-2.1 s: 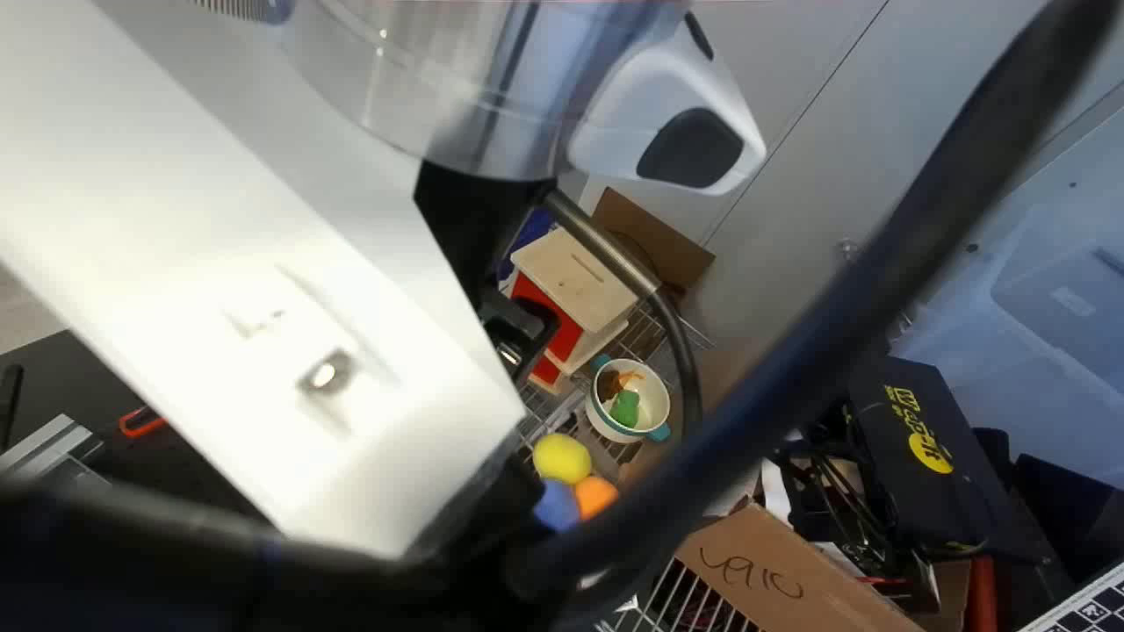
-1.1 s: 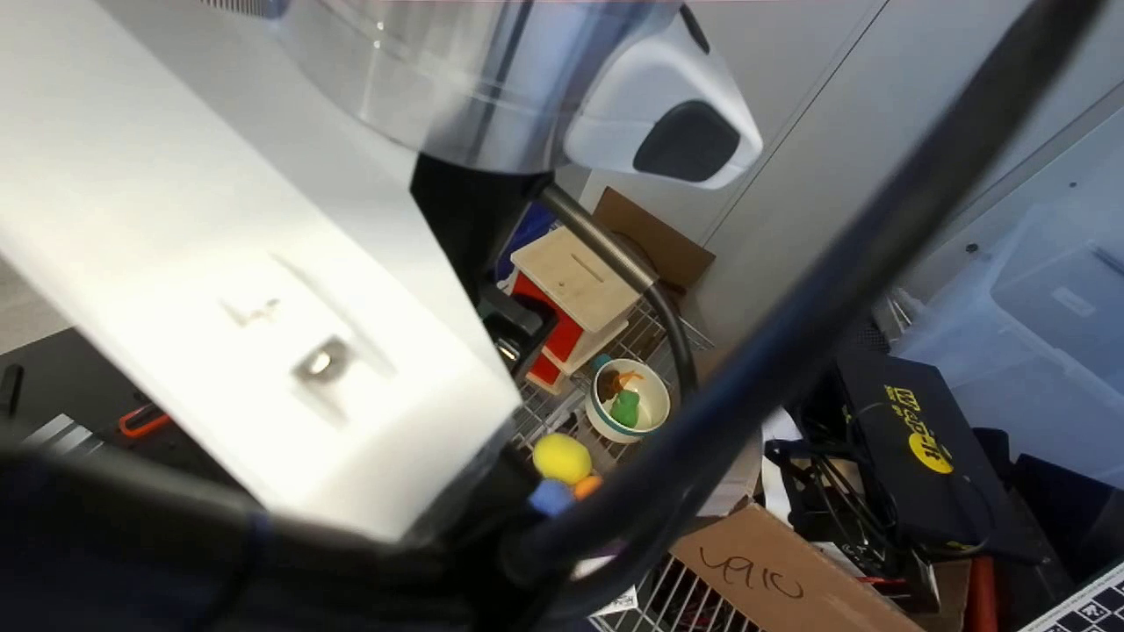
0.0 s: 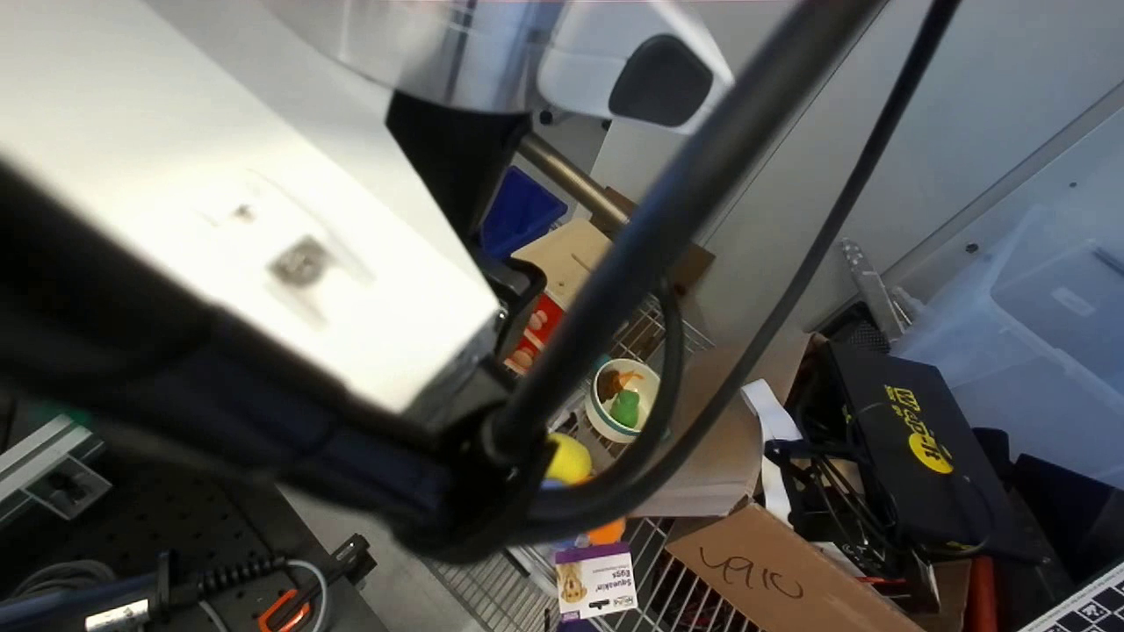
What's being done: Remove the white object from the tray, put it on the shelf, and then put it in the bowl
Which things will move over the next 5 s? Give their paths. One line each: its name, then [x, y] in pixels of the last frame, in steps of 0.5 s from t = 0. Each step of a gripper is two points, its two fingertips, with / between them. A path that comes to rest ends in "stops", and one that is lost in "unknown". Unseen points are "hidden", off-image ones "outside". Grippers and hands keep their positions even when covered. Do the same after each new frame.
gripper: [428, 372]/[309, 274] [401, 311]/[265, 230] [376, 279]/[232, 207] [375, 280]/[231, 208] [375, 281]/[231, 209] [355, 274]/[230, 197] [342, 253]/[228, 183] [340, 307]/[231, 247] [337, 322]/[226, 263] [333, 325]/[222, 267] [323, 308]/[222, 259]

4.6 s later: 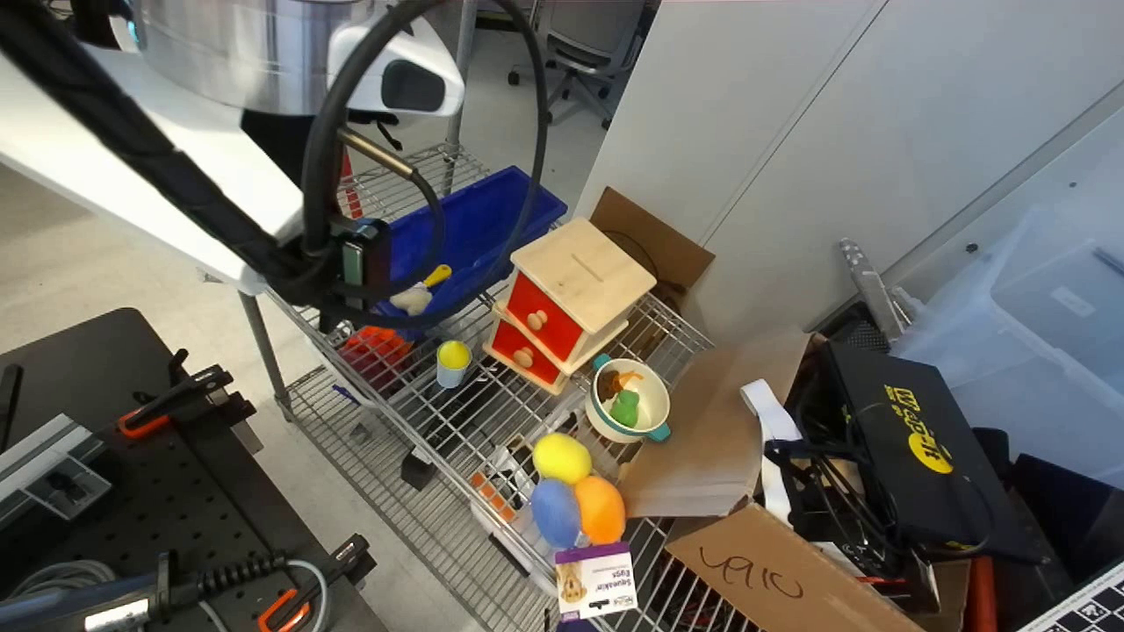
gripper: [330, 325]/[219, 268] [326, 307]/[228, 260] [362, 326]/[279, 283] [360, 316]/[276, 269] [360, 316]/[276, 269] [360, 316]/[276, 269] [360, 318]/[276, 270] [387, 328]/[315, 278] [415, 363]/[353, 319] [416, 352]/[356, 308] [411, 317]/[345, 280]

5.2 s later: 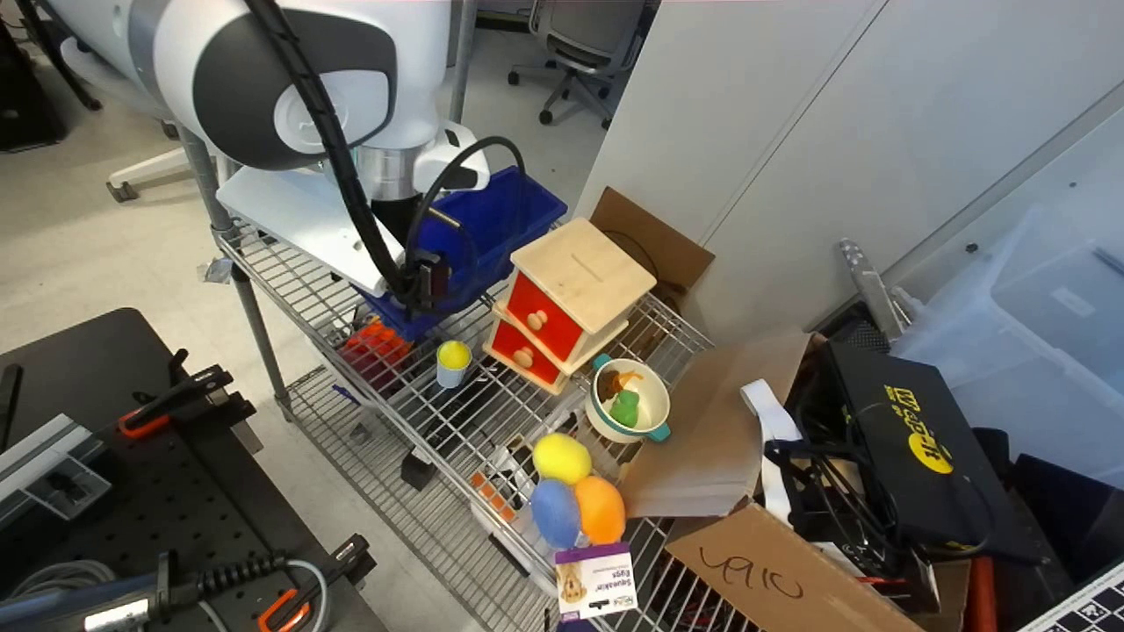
gripper: [411, 316]/[344, 279] [411, 317]/[345, 281] [420, 302]/[355, 270] [425, 311]/[367, 279] [424, 301]/[367, 270] [413, 273]/[355, 244] stops

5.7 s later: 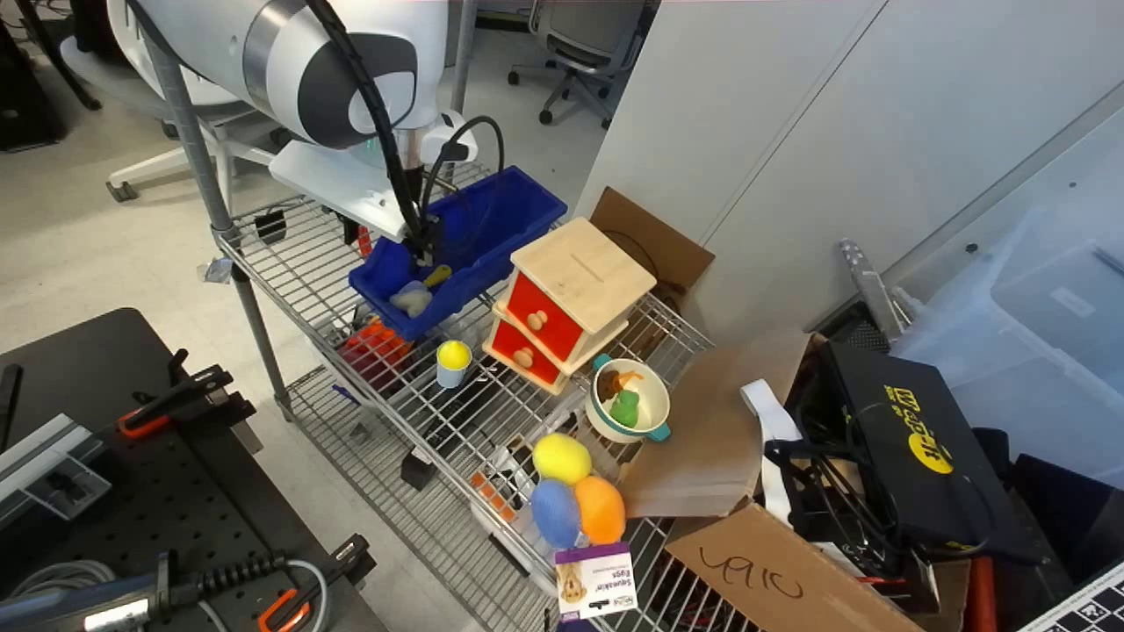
gripper: [413, 271]/[355, 243] [408, 286]/[350, 257] [415, 299]/[359, 271] [428, 289]/[372, 267] [437, 293]/[379, 276] [452, 278]/[394, 263] [453, 270]/[396, 257] [449, 278]/[392, 266] [448, 282]/[391, 271] [437, 281]/[379, 274] [422, 280]/[363, 279]

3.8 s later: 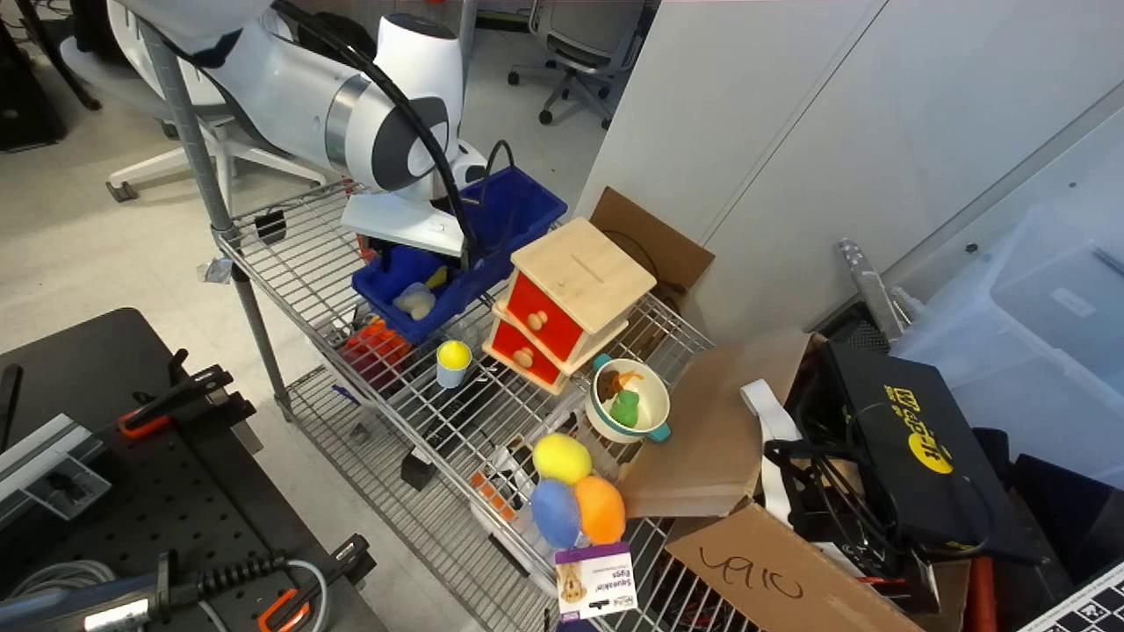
gripper: [447, 282]/[391, 270] [446, 281]/[389, 271] [424, 280]/[364, 278] [424, 278]/[365, 280] [440, 279]/[380, 281] [441, 285]/[382, 287] [445, 284]/[388, 290] [446, 284]/[392, 290] [443, 289]/[394, 295] [429, 293]/[410, 296] [421, 293]/[418, 294]

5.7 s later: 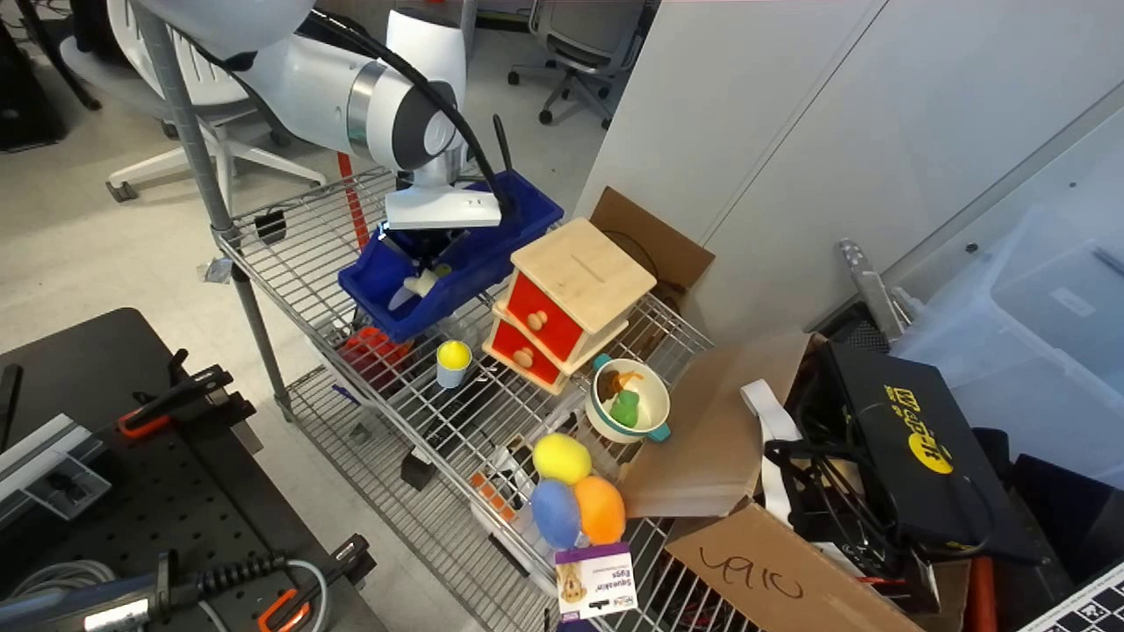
small white plush toy: [420, 283] [417, 275] [413, 266] [412, 266] [413, 284] [420, 303] [441, 336] [456, 366] [462, 384] [471, 395] [479, 406]
gripper: [427, 275]/[424, 275] [423, 265]/[419, 266] [419, 254]/[416, 254] [424, 250]/[421, 250] [428, 277]/[425, 276] [437, 291]/[434, 289] [465, 329]/[463, 327] [480, 358]/[478, 356] [484, 374]/[482, 372] [496, 392]/[494, 389] [504, 398]/[502, 396]

